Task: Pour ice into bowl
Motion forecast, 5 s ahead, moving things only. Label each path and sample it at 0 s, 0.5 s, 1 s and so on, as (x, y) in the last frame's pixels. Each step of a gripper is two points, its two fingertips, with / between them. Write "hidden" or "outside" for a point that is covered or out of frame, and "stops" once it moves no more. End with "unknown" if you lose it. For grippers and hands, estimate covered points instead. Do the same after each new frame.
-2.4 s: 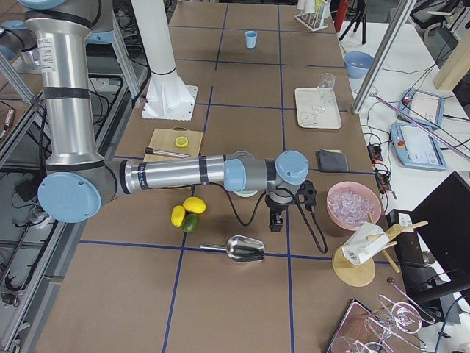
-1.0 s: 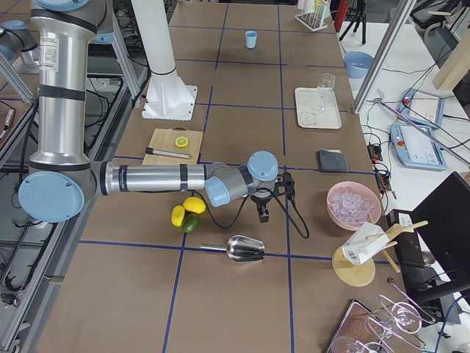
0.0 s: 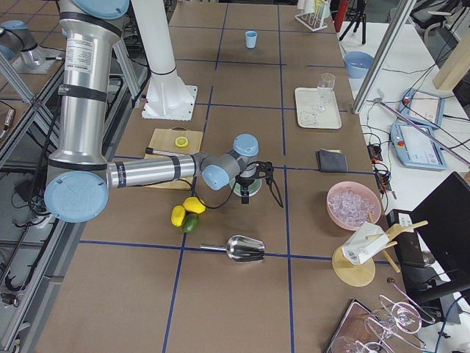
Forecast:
light green bowl: (245, 184) (245, 184) (247, 173) (254, 140) (254, 113) (250, 88) (254, 89) stops
robot's right gripper: (245, 183)/(245, 201) (243, 191)/(243, 201) (245, 190)/(245, 191) (252, 156)/(252, 157) (249, 115)/(249, 116) (247, 94)/(247, 95) (250, 95)/(249, 96) (250, 97)/(249, 98) (249, 98)/(248, 98) (249, 95)/(246, 100) (254, 80)/(247, 93)

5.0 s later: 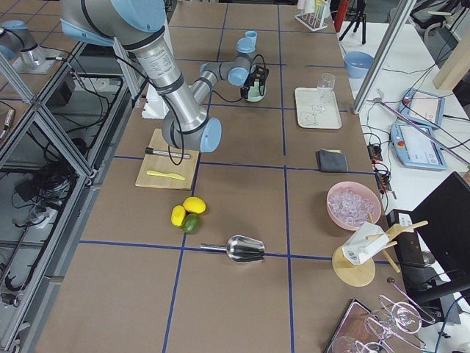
robot's left gripper: outside (265, 5)/(262, 9) (258, 14)/(257, 18) (252, 18)/(251, 24) (248, 21)/(248, 28) (245, 25)/(244, 32) (240, 31)/(240, 38) (240, 34)/(240, 41) (242, 35)/(241, 42) stops
robot's right gripper: (254, 80)/(248, 93) (266, 86)/(259, 102) (275, 107)/(270, 124) (275, 110)/(270, 127) stops

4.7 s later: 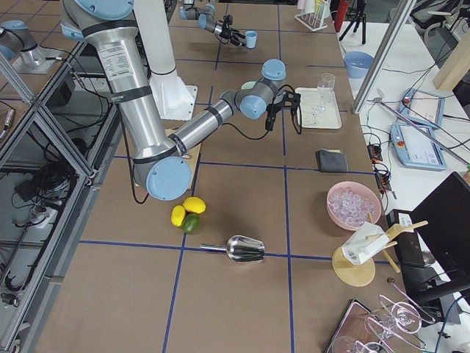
light blue cup: (251, 39) (251, 39) (251, 39) (251, 39) (251, 39) (253, 39) (256, 38) (258, 38) (260, 39) (261, 42) (262, 47)
robot's left gripper: (243, 36)/(243, 43) (245, 34)/(246, 41) (247, 34)/(247, 41) (248, 34)/(249, 42) (249, 35)/(250, 43) (250, 36)/(251, 44) (252, 38)/(253, 44) (259, 37)/(259, 43) (262, 39)/(261, 45) (264, 42)/(263, 48) (266, 46)/(263, 54)

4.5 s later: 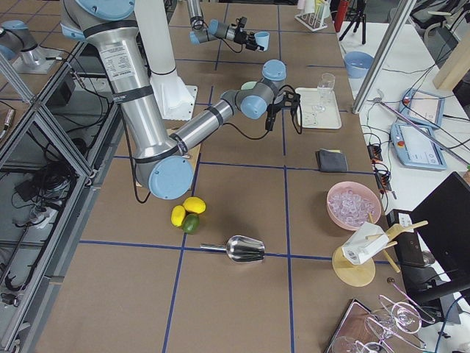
light blue cup: (261, 41) (262, 46) (262, 52) (261, 58) (260, 65) (259, 68) (259, 70) (259, 70) (258, 70) (258, 69) (259, 61)
robot's left gripper: (264, 41)/(262, 47) (265, 46)/(263, 53) (265, 54)/(263, 63) (264, 61)/(260, 72) (265, 61)/(261, 71) (266, 61)/(261, 70) (266, 63)/(262, 70) (265, 64)/(262, 69) (264, 65)/(260, 69) (264, 62)/(261, 67) (266, 54)/(262, 62)
robot's right gripper: (274, 113)/(270, 129) (275, 116)/(270, 133) (278, 131)/(273, 148) stops

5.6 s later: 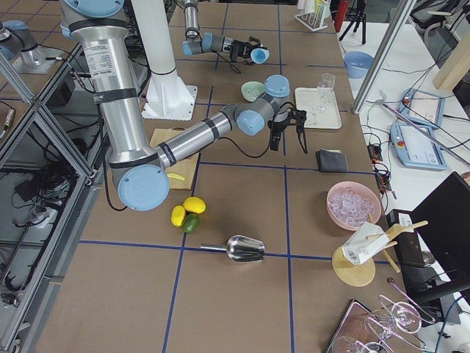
light blue cup: (259, 55) (259, 54) (257, 52) (255, 47) (253, 43) stops
robot's left gripper: (266, 48)/(263, 60) (265, 47)/(262, 58) (261, 51)/(258, 61) (258, 46)/(255, 53) (255, 40)/(253, 46) (252, 40)/(251, 46) (254, 35)/(254, 41) (255, 36)/(255, 42) stops

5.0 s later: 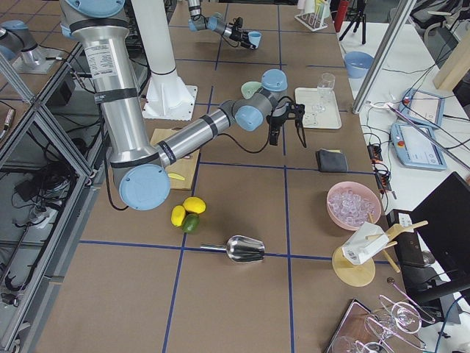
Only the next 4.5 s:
robot's left gripper: (254, 40)/(254, 45) (254, 40)/(253, 46) (254, 40)/(253, 46) (253, 38)/(252, 46) (253, 37)/(252, 45) (252, 32)/(250, 40) (249, 34)/(248, 42) (245, 35)/(243, 42) (239, 35)/(235, 43) (245, 25)/(238, 32)
robot's right gripper: (278, 126)/(275, 144) (278, 126)/(274, 143) (278, 125)/(274, 143) (278, 125)/(274, 143) (278, 123)/(274, 141) (278, 124)/(274, 142) (278, 124)/(274, 141) (277, 123)/(274, 141) (277, 121)/(273, 139) (271, 112)/(268, 129)

